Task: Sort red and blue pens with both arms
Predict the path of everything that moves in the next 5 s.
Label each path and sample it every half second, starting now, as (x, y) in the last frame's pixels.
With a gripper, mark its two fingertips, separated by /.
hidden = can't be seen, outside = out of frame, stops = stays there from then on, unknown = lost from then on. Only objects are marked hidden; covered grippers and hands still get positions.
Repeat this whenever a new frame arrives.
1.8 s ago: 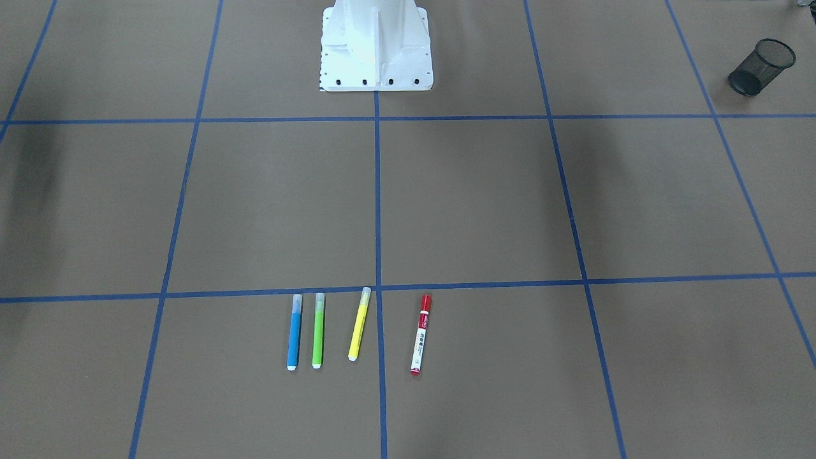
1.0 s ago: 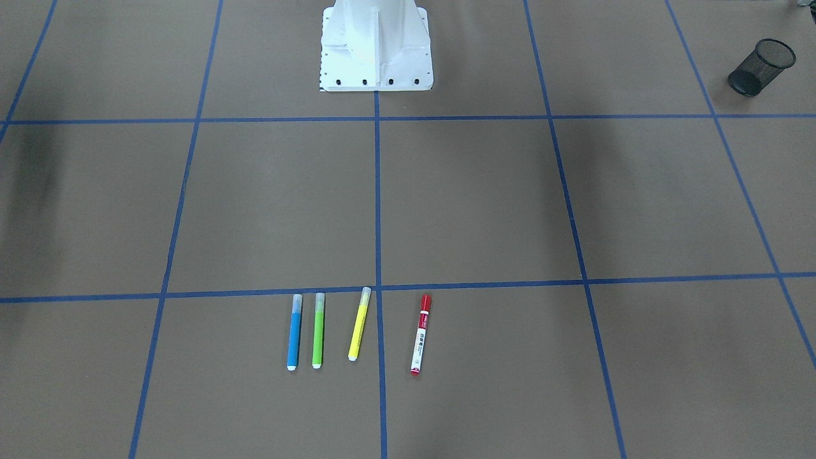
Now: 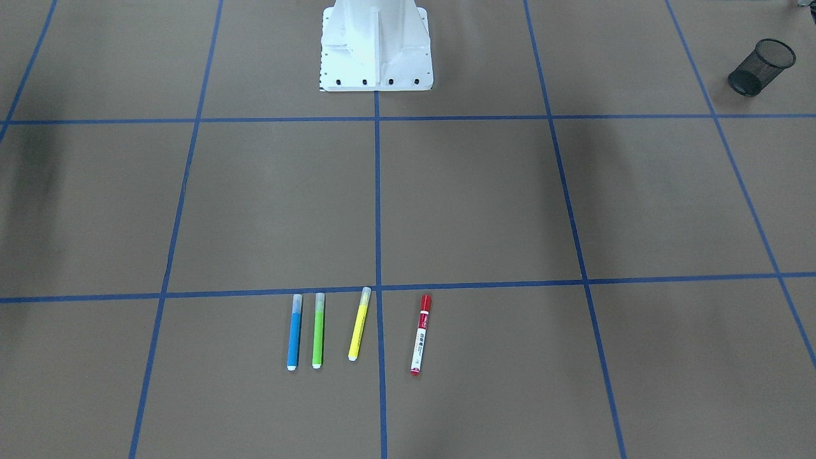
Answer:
robot's left gripper: outside (801, 211)/(750, 193) (701, 219)/(652, 202) (576, 238)/(528, 223) (486, 271)/(439, 258) (459, 299)/(416, 286) (450, 310)/(412, 299) (441, 311)/(412, 302) stops
robot's right gripper: outside outside outside (13, 211)/outside stops

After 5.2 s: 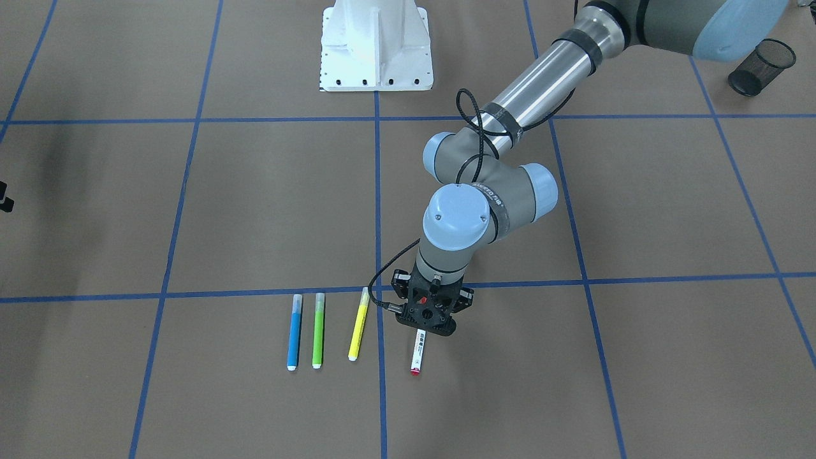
red and white marker pen: (421, 334) (418, 334) (415, 334) (421, 324) (476, 316) (587, 313) (697, 311) hidden hidden hidden hidden
robot's left gripper: (436, 310)/(414, 304) (435, 310)/(418, 305) (428, 308)/(419, 306) (431, 290)/(422, 289) (495, 265)/(487, 264) (589, 275)/(581, 275) (714, 279)/(705, 280) outside/(810, 252) outside outside outside

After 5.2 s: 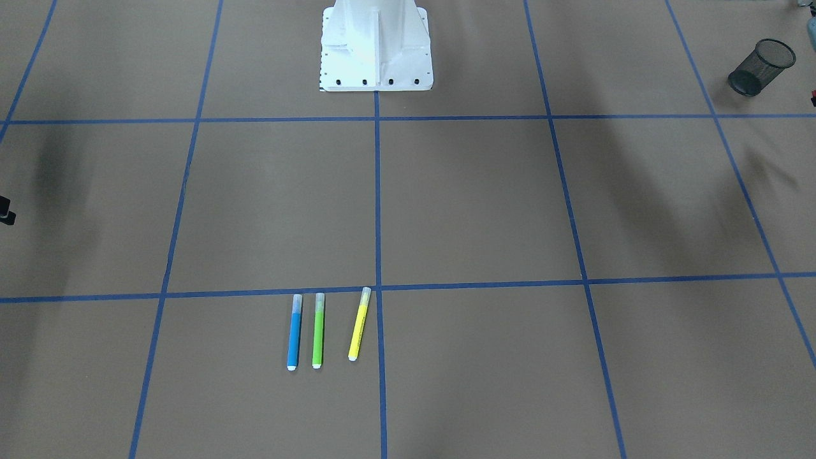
red and white marker pen: hidden hidden (806, 47) (797, 40) (787, 34) (776, 42) (761, 70) stops
robot's left gripper: outside/(813, 101) (811, 59)/(804, 62) (807, 18)/(801, 22) (799, 4)/(794, 9) (791, 4)/(786, 9) (786, 10)/(782, 15) (790, 14)/(779, 29) (803, 39)/(787, 60) outside/(809, 99) outside outside
robot's right gripper: (15, 223)/outside (21, 231)/outside (26, 240)/outside (30, 244)/outside (33, 245)/outside (35, 248)/outside (36, 249)/outside (37, 250)/outside (38, 250)/outside (57, 256)/(6, 261) (150, 275)/(100, 280)

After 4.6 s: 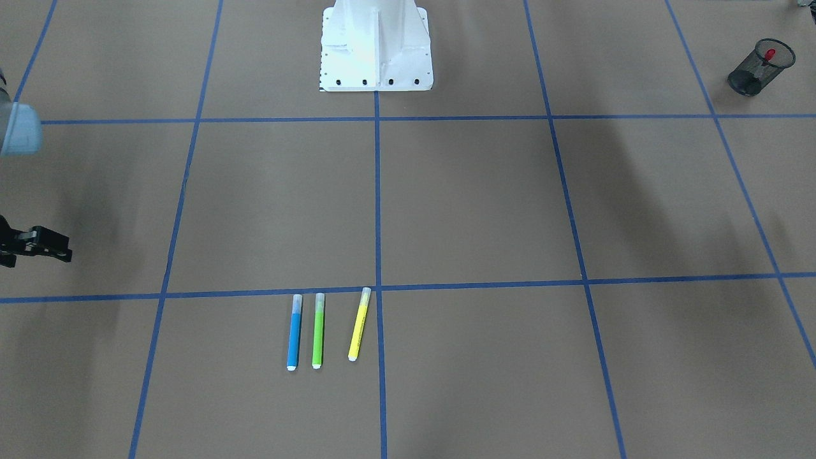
blue marker pen: (294, 331) (294, 331) (294, 331) (294, 331) (294, 331) (290, 332) (279, 335) (267, 338) hidden hidden hidden
robot's right gripper: (73, 260)/(22, 265) (172, 279)/(122, 283) (258, 285)/(210, 285) (288, 283)/(243, 281) (305, 298)/(265, 296) (314, 303)/(278, 302) (302, 304)/(293, 304) (285, 306)/(276, 306) (191, 299)/(183, 298) (47, 293)/(38, 292) outside

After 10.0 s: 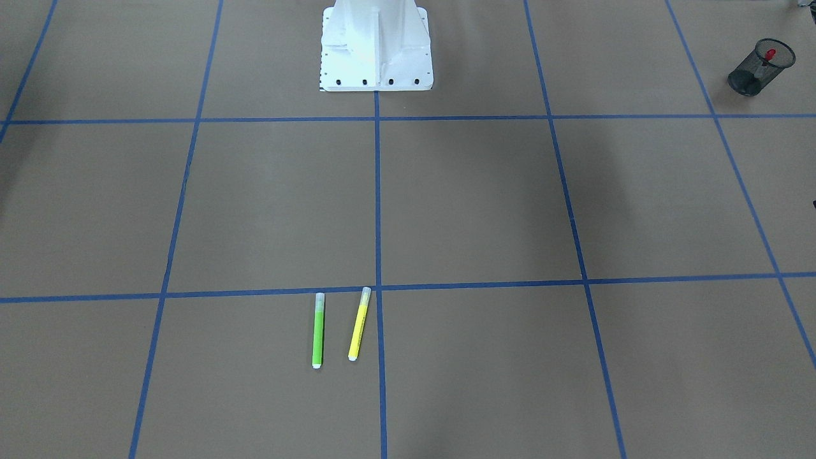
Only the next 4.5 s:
robot's left gripper: outside outside/(811, 198) outside/(811, 194) outside outside outside outside outside outside outside

